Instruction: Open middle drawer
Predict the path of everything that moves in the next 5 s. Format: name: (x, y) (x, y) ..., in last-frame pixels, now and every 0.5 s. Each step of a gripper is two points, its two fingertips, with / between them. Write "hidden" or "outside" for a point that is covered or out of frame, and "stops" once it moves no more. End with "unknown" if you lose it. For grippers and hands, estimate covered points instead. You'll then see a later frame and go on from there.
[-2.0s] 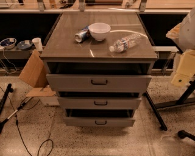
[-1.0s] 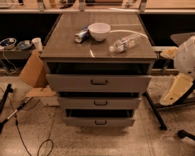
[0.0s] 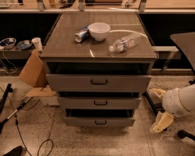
robot gripper: (151, 90)/(151, 131) (148, 96)/(148, 134) (144, 96)/(144, 132) (138, 96)/(132, 126) (133, 98)/(125, 123) (136, 99)/(126, 121) (139, 100)/(128, 118) (140, 100)/(129, 114) (137, 101)/(127, 111) (136, 101)/(125, 111) (135, 102)/(125, 112)

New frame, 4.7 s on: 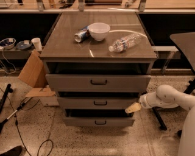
robot gripper: (136, 101)/(125, 111) (135, 103)/(125, 112) (137, 105)/(128, 113) (140, 107)/(131, 114) (143, 109)/(134, 115) (138, 103)/(128, 110) (134, 101)/(123, 107) (130, 100)/(120, 106) (131, 101)/(120, 106) (132, 101)/(122, 107) (134, 101)/(123, 108)

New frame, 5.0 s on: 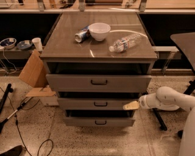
robot gripper: (134, 101)/(123, 108) (135, 102)/(124, 109) (136, 102)/(125, 109) (137, 102)/(126, 109) (136, 102)/(125, 108) (135, 101)/(124, 107) (137, 102)/(125, 110) (141, 103)/(129, 114) (144, 105)/(133, 119) (145, 106)/(136, 121) (144, 105)/(133, 119)

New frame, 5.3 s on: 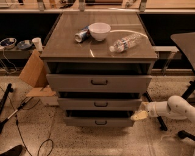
robot gripper: (142, 103)/(131, 118) (141, 100)/(129, 116) (140, 99)/(128, 115) (140, 99)/(128, 115) (141, 99)/(129, 116) (141, 100)/(129, 117) (141, 100)/(130, 119) (142, 101)/(132, 120) (142, 101)/(134, 122) (143, 102)/(136, 123) (143, 103)/(137, 124)

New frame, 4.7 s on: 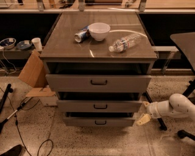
robot gripper: (143, 102)/(136, 123) (143, 103)/(138, 125) (143, 110)/(139, 132) (143, 118)/(141, 139) (142, 118)/(139, 138) (140, 115)/(136, 134) (140, 113)/(134, 129) (141, 111)/(134, 126) (144, 110)/(136, 125) (146, 109)/(136, 124) (144, 107)/(134, 123)

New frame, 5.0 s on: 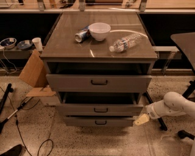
gray drawer with black handle: (100, 105) (100, 105) (100, 105) (100, 105) (100, 107) (100, 107) (100, 108) (100, 109) (100, 110) (100, 111) (100, 113)
robot gripper: (144, 107)/(134, 123) (142, 104)/(131, 122) (141, 103)/(130, 119) (141, 104)/(132, 116) (142, 105)/(134, 112) (142, 106)/(135, 114) (142, 107)/(136, 115) (142, 109)/(137, 117) (143, 112)/(138, 120) (144, 114)/(140, 123) (144, 117)/(140, 126)

